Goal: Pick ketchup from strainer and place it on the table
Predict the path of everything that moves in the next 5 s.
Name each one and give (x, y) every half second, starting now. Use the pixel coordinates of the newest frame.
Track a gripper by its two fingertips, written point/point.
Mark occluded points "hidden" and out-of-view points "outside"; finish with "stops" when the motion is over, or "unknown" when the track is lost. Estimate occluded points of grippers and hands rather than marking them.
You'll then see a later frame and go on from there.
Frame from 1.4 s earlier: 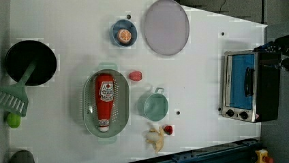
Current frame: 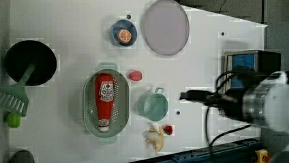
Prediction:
red ketchup bottle: (105, 99) (105, 99) (105, 99) (105, 99) (106, 100) (106, 96) (123, 91) (149, 85) (190, 68) (220, 61) (217, 70)
black robot gripper: (181, 96)/(180, 95) (140, 106)/(142, 104) (120, 109)/(122, 107) (105, 111)/(108, 108) (102, 108)/(105, 106) (100, 103)/(102, 101) (114, 99)/(116, 98) (139, 94)/(140, 93) (181, 75)/(181, 73) (211, 64)/(212, 63) (209, 73)/(210, 71)

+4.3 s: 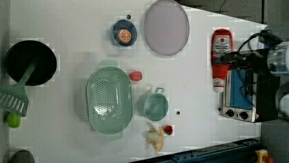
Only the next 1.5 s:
red ketchup bottle: (221, 57) (218, 67) (216, 76) (196, 84)
black robot gripper: (212, 61)/(213, 59) (210, 70)/(211, 68) (208, 79)/(209, 77) (192, 85)/(193, 83)

